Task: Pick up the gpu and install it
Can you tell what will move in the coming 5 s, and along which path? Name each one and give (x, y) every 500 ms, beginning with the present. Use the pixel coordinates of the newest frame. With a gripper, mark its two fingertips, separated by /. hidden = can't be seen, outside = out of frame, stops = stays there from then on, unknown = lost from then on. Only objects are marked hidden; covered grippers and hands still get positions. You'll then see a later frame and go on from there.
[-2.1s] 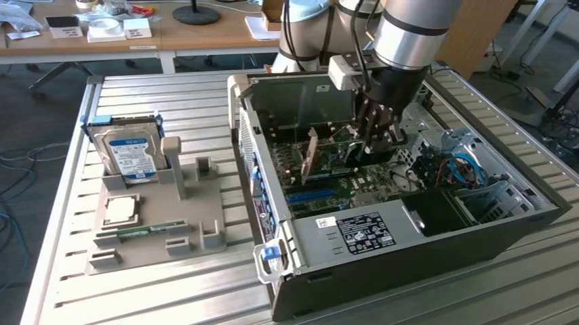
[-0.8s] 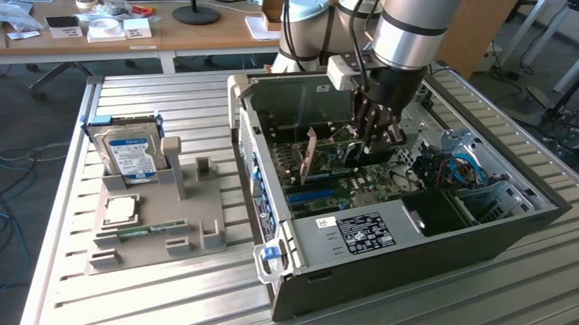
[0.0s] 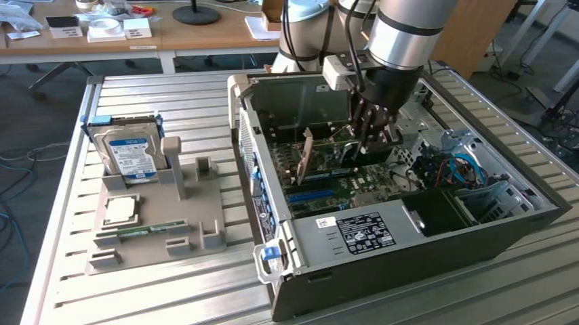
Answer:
graphics card with metal bracket: (344, 155) (343, 155) (342, 155) (341, 156) (340, 158) (340, 159) (339, 161) (338, 162) stops
gripper: (355, 152)/(359, 159) (354, 151)/(359, 159) (354, 151)/(358, 158) (353, 153)/(357, 160) (352, 154)/(356, 162) (352, 155)/(356, 162) (351, 158)/(355, 165) (350, 158)/(353, 165) stops

